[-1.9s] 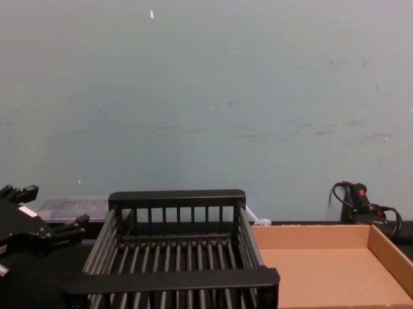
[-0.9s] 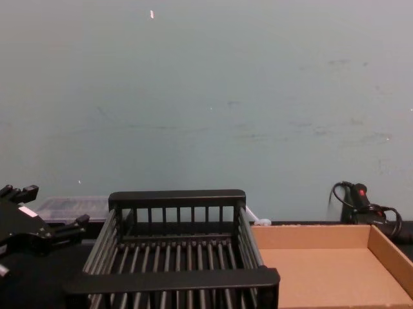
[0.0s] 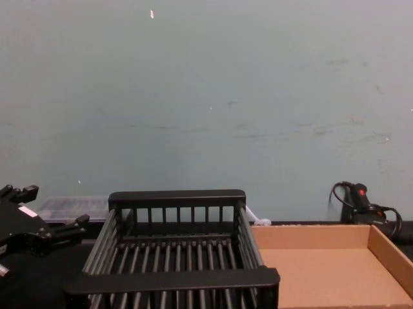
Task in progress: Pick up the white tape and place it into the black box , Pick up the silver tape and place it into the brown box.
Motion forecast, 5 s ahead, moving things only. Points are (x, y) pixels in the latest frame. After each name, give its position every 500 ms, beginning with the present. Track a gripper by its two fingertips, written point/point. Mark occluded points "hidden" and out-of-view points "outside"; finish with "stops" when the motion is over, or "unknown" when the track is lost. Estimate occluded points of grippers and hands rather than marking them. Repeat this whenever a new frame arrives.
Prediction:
white tape roll: hidden hidden hidden hidden hidden (393, 295) (365, 274) (319, 238) (271, 227) (238, 213) (221, 213)
right gripper: outside outside outside outside outside (407, 274)/(412, 266) (378, 252)/(384, 244) (329, 216)/(336, 208) (281, 204)/(288, 197) (249, 191)/(255, 184) (232, 192)/(238, 184)

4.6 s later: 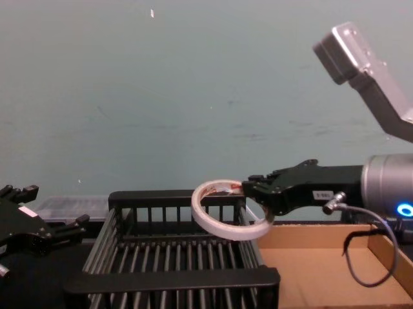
white tape roll: (232, 210) (219, 214) (220, 224) (230, 264) stops
right gripper: (243, 189)/(249, 181) (229, 192)/(236, 185) (227, 194)/(236, 185) (221, 199)/(241, 181) (216, 203)/(248, 177) (228, 195)/(264, 168) (266, 198)/(303, 170) (300, 249)/(336, 212) (303, 301)/(337, 270) (296, 308)/(330, 298) outside

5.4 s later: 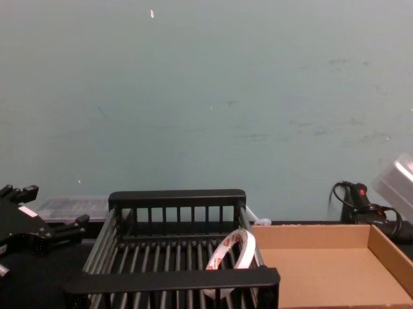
silver tape roll: hidden hidden hidden hidden hidden hidden hidden hidden hidden (341, 280) (342, 263)
right gripper: outside outside outside outside outside outside outside outside (332, 295)/(340, 291) (341, 267)/(350, 260) (342, 251)/(351, 244)

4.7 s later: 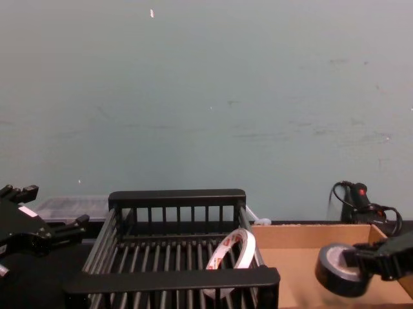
silver tape roll: (343, 270) (341, 257) (342, 254) (342, 260) (339, 281) stops
right gripper: (344, 258)/(353, 251) (341, 247)/(350, 240) (343, 243)/(352, 238) (342, 244)/(353, 237) (335, 247)/(358, 236) (328, 250)/(365, 233) (328, 247)/(369, 228) (351, 238)/(389, 220) (379, 229)/(412, 212) (385, 237)/(412, 220) (385, 237)/(412, 220)

